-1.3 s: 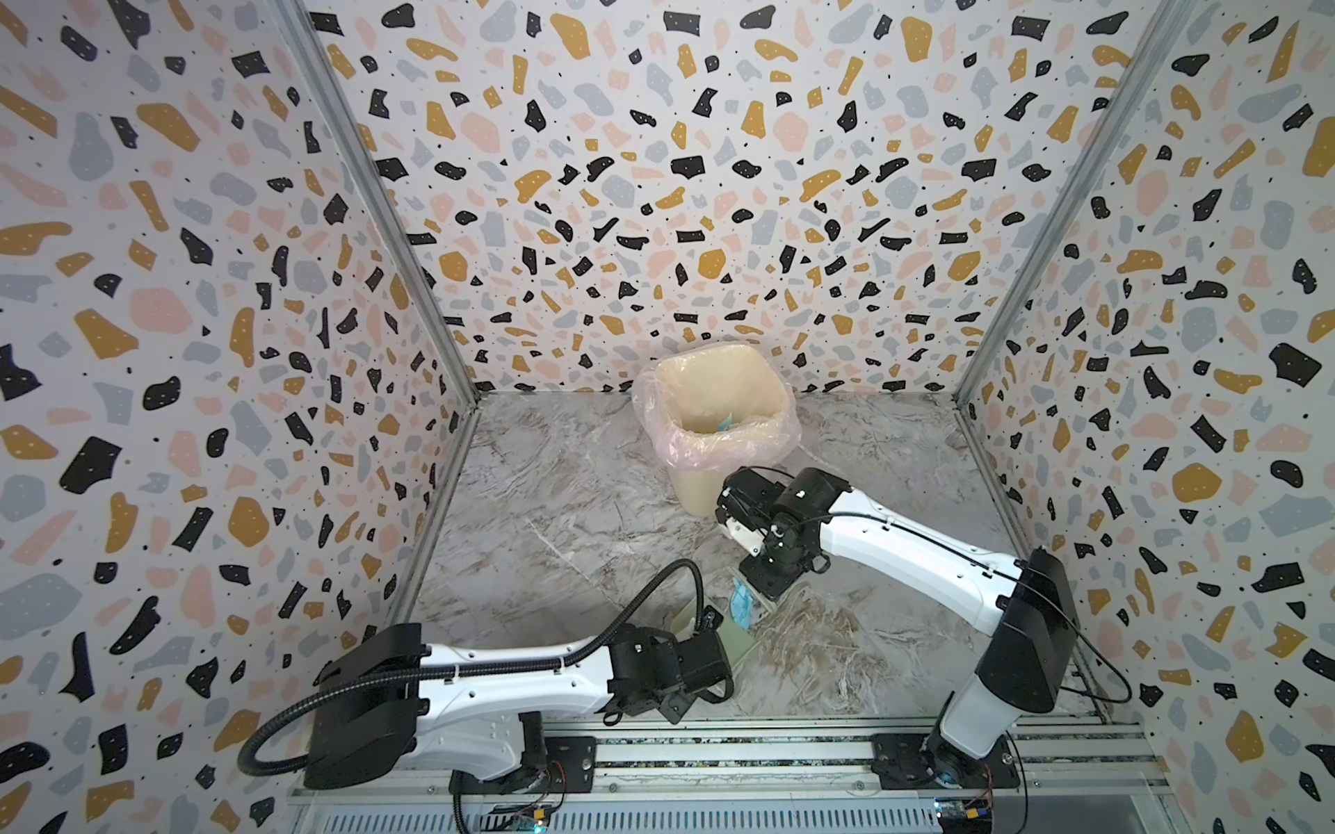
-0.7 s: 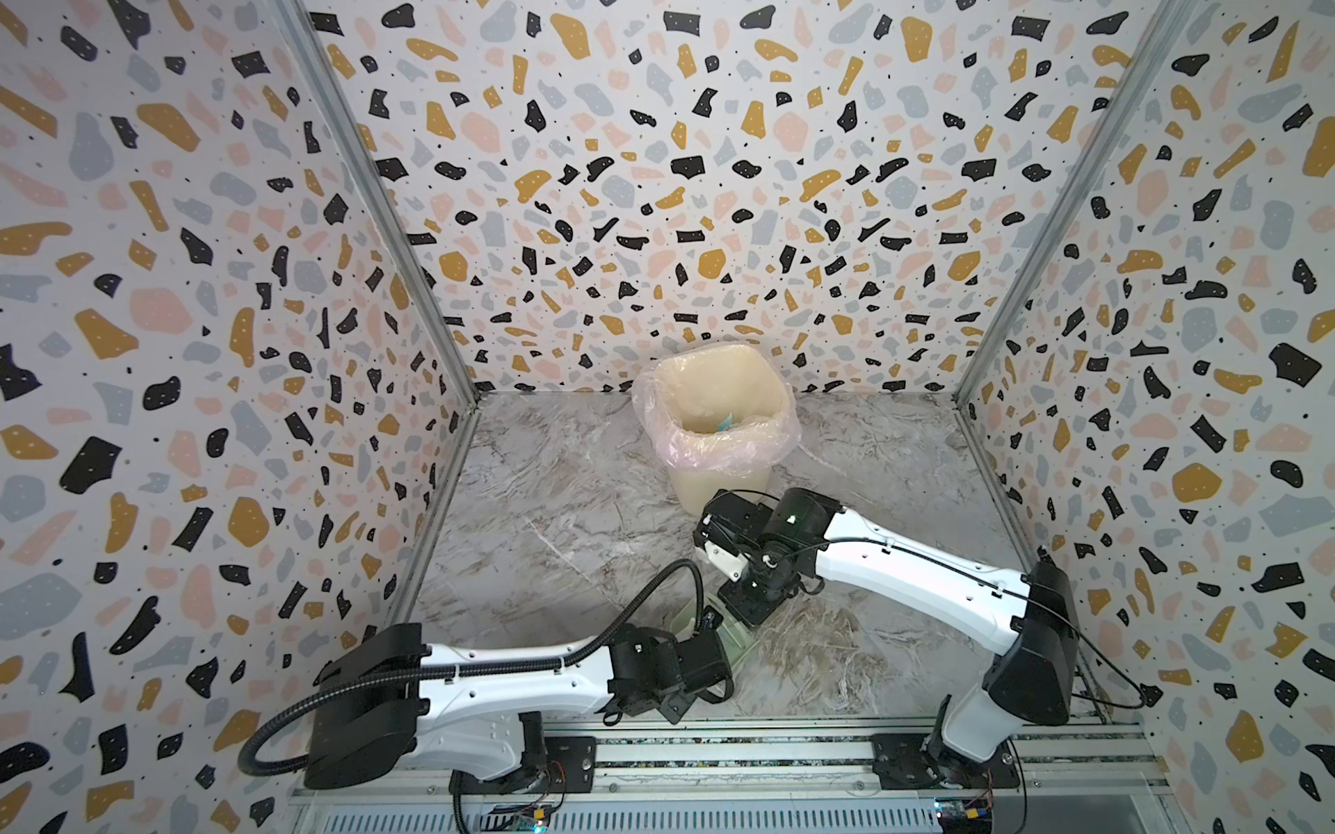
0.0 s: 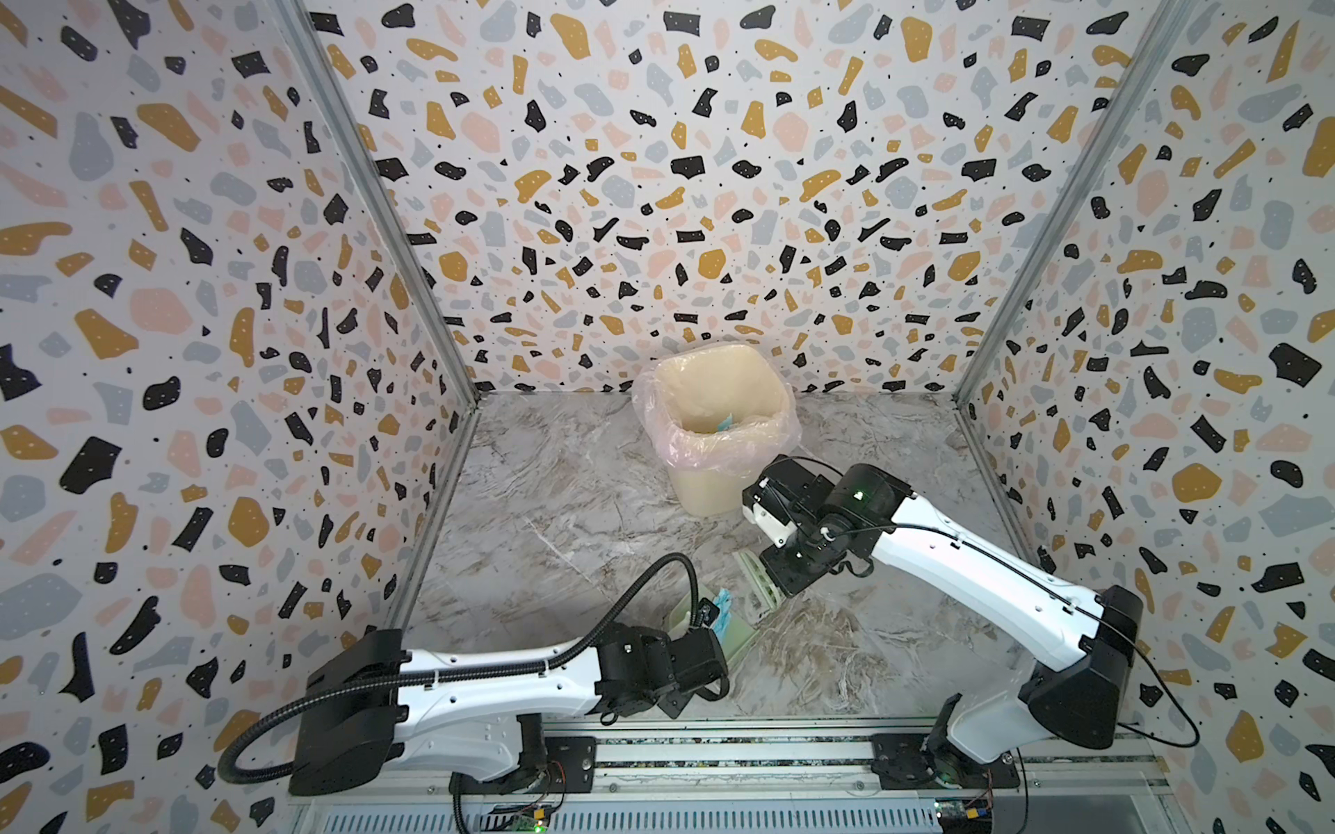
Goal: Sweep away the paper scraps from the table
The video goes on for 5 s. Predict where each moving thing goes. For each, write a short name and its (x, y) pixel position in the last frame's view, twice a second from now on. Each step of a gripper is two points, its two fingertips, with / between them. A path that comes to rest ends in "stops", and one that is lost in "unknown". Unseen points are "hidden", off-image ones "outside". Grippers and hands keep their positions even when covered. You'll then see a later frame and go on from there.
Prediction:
blue paper scrap: (722, 611) (724, 548) (709, 465) (667, 413) (680, 411) hidden hidden hidden hidden (715, 427) (715, 427)
green dustpan: (711, 630) (718, 567) (705, 484) (663, 415) (675, 395) (688, 376) (699, 379) (692, 367) (668, 379) (630, 436) (627, 458)
green hand brush: (765, 578) (805, 567) (809, 569) (807, 569) (809, 574) (811, 580) (812, 580) (817, 577) (846, 542) (877, 503) (880, 520)
robot's left gripper: (671, 664)/(680, 671) (678, 611)/(688, 617) (662, 537)/(674, 542) (625, 467)/(637, 472) (641, 423)/(651, 430) (656, 410)/(663, 419) (669, 402)/(672, 412) (665, 393)/(668, 403) (625, 400)/(634, 408) (602, 495)/(614, 498) (609, 524)/(620, 525)
robot's right gripper: (777, 573)/(780, 572) (825, 572)/(828, 571) (837, 576)/(839, 576) (838, 576)/(841, 576) (840, 585)/(843, 585) (846, 586)/(848, 586) (847, 586)/(849, 587) (850, 586)/(852, 586) (878, 547)/(880, 548) (908, 524)/(909, 526) (924, 551)/(925, 553)

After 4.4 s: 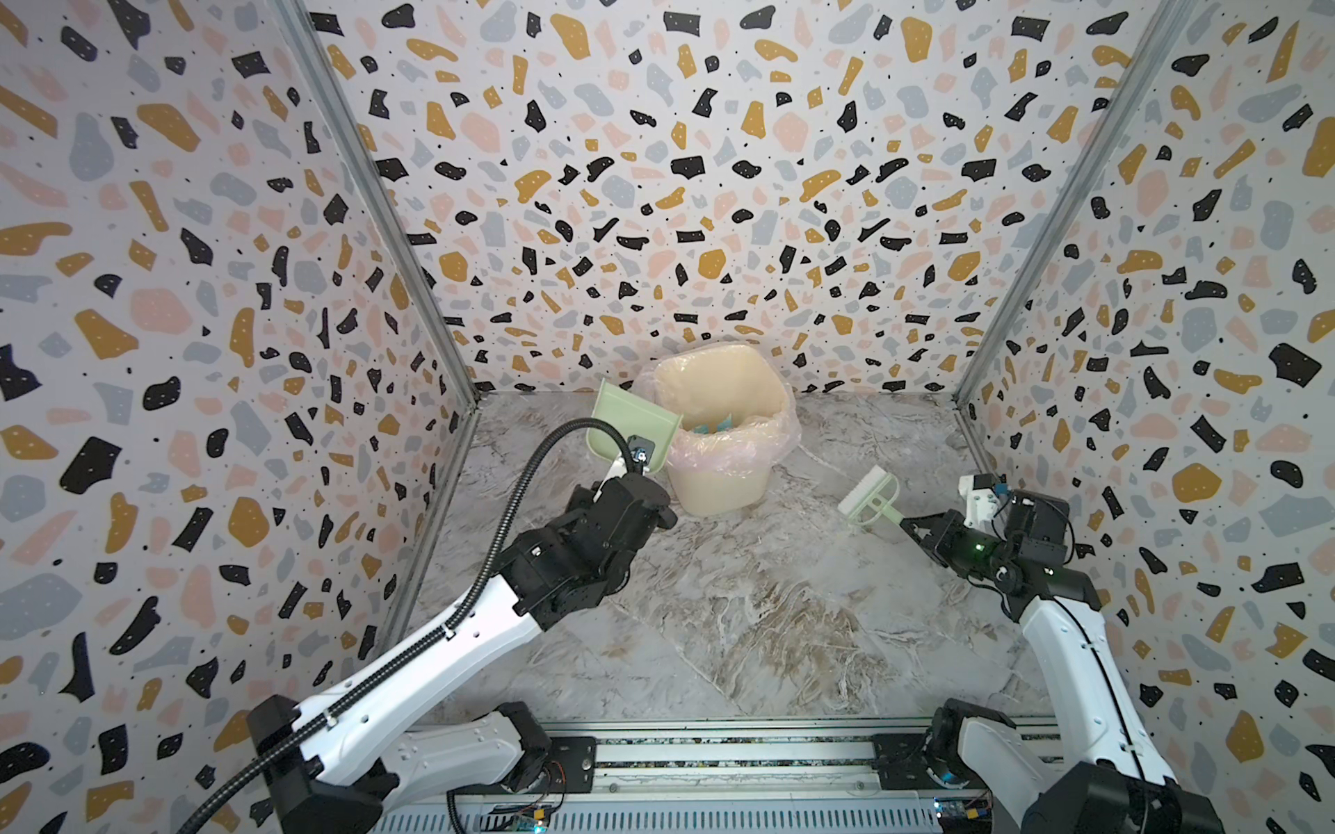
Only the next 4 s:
green dustpan: (630, 434) (628, 455) (625, 476) (625, 498) (626, 523) (619, 551) stops
green hand brush: (876, 500) (880, 518) (884, 535) (887, 548) stops
robot's left gripper: (604, 485)/(615, 489) (608, 522)/(619, 524) (612, 529)/(623, 530) (615, 544)/(625, 544) (621, 564)/(631, 564) (610, 589)/(626, 588) (592, 548)/(636, 544) (532, 505)/(591, 501) (507, 526)/(564, 516)
robot's right gripper: (906, 521)/(907, 522) (924, 545)/(925, 548) (921, 563)/(924, 574) (924, 569)/(936, 596) (896, 555)/(915, 580) (886, 531)/(915, 553) (876, 516)/(918, 532) (866, 511)/(915, 513) (865, 515)/(915, 509)

